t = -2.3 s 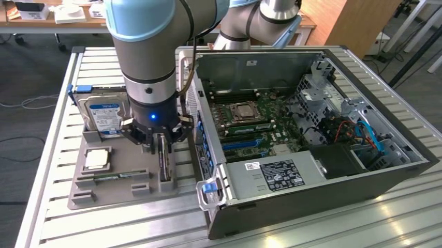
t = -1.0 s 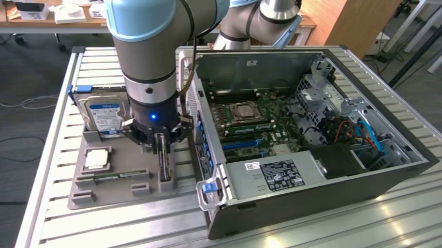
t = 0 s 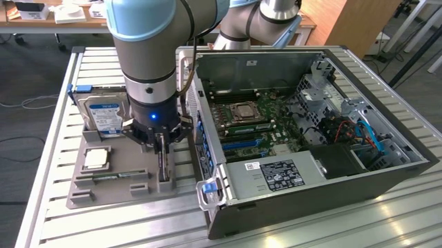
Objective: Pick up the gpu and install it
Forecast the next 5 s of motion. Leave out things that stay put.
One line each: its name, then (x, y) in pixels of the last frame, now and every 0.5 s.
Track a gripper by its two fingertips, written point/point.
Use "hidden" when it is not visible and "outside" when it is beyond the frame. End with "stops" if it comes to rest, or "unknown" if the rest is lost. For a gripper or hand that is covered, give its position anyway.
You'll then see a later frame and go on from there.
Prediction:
graphics card: (162, 153) (162, 153) (162, 152) (162, 151) (161, 143) (160, 135) (159, 127) (158, 119) (158, 110) (157, 101) (156, 93)
black two-finger gripper: (157, 154)/(166, 153) (157, 154)/(166, 153) (157, 153)/(166, 152) (157, 152)/(166, 151) (156, 143)/(166, 142) (155, 134)/(165, 133) (154, 125)/(165, 125) (153, 117)/(164, 116) (151, 108)/(163, 108) (151, 100)/(163, 100) (150, 92)/(162, 92)

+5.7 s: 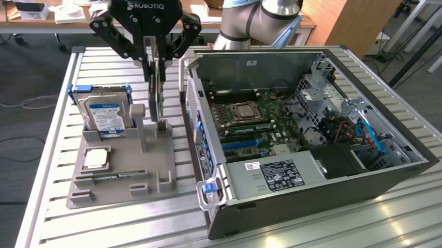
graphics card: (155, 81) (155, 81) (155, 80) (157, 80) (160, 81) (168, 79) (179, 78) (191, 78) (204, 78) (218, 77) (229, 77)
black two-finger gripper: (148, 81)/(162, 81) (148, 81)/(162, 80) (148, 80)/(162, 80) (150, 80)/(163, 79) (153, 80)/(166, 79) (161, 79)/(174, 78) (172, 78)/(185, 78) (185, 78)/(197, 77) (198, 77)/(210, 76) (212, 77)/(223, 75) (224, 76)/(235, 75)

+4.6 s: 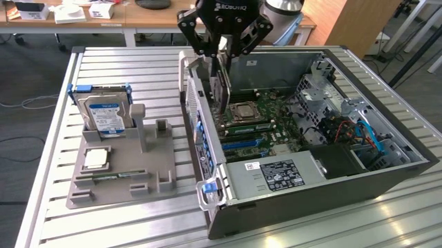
graphics card: (220, 77) (232, 77) (243, 76) (254, 76) (266, 75) (274, 75) (282, 74) (284, 74) stops
black two-finger gripper: (215, 76)/(226, 75) (227, 76)/(237, 74) (239, 75)/(249, 74) (251, 75)/(260, 73) (263, 74)/(272, 72) (271, 74)/(280, 72) (278, 74)/(287, 72) (281, 74)/(290, 72) stops

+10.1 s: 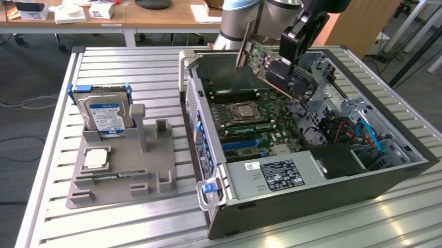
graphics card: (280, 72) (278, 72) (277, 73) (276, 73) (274, 74) (273, 75) (272, 76) (272, 77) stops

